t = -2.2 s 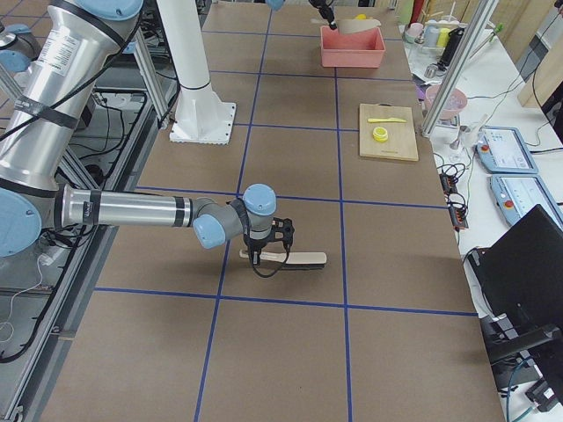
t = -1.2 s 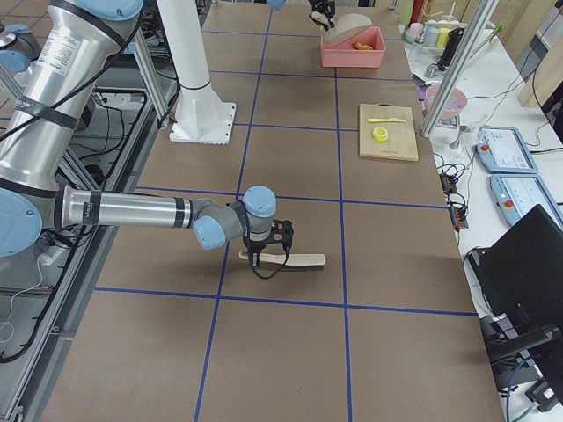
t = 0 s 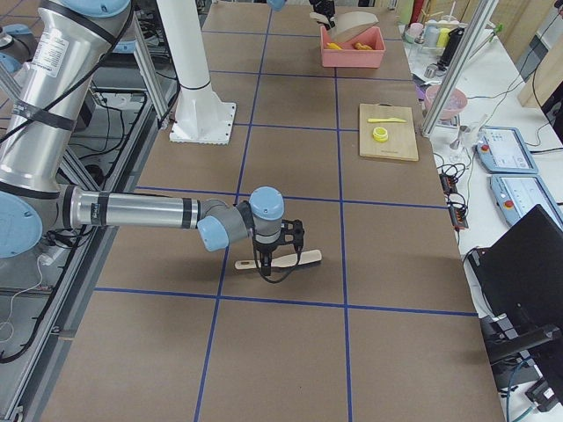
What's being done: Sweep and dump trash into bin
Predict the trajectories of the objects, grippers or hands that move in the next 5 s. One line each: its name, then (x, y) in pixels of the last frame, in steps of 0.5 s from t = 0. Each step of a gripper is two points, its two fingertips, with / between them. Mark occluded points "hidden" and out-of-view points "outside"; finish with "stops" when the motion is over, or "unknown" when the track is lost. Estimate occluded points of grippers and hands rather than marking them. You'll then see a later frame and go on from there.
beige dustpan: (351, 25) (353, 25) (354, 27) (353, 33) (333, 61) (313, 85) (298, 95) (293, 100) stops
robot's left gripper: (329, 33)/(334, 30) (330, 33)/(331, 32) (337, 28)/(333, 31) (342, 27)/(337, 31) (335, 45)/(329, 48) (312, 75)/(306, 77) (302, 87)/(295, 87) (296, 89)/(290, 88) (298, 89)/(292, 89) (302, 89)/(296, 88) (304, 91)/(298, 91)
robot's right gripper: (264, 245)/(264, 271) (296, 261)/(297, 289) (310, 276)/(309, 307) (312, 283)/(308, 314) (312, 286)/(309, 317) (311, 288)/(308, 318) (307, 296)/(303, 326) stops

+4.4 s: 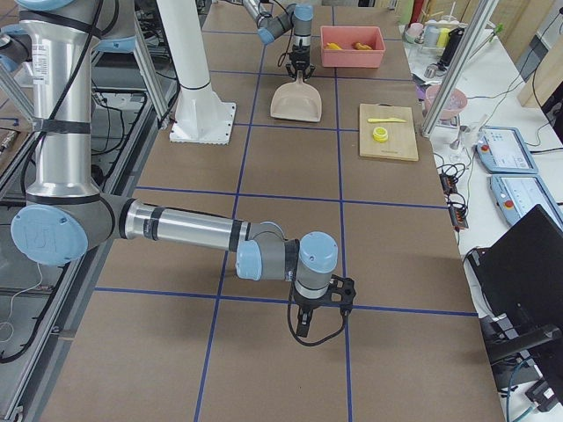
robot's left gripper: (302, 89)/(296, 88) (304, 91)/(298, 91) (305, 92)/(297, 91) (323, 76)/(305, 76) (344, 47)/(327, 52) (351, 24)/(336, 31) (339, 9)/(328, 16) (318, 1)/(311, 7) outside outside outside
robot's right gripper: (307, 300)/(302, 330) (307, 300)/(302, 330) (307, 299)/(302, 330) (307, 300)/(302, 330) (307, 300)/(302, 330) (308, 297)/(304, 327) (310, 285)/(307, 315) stops

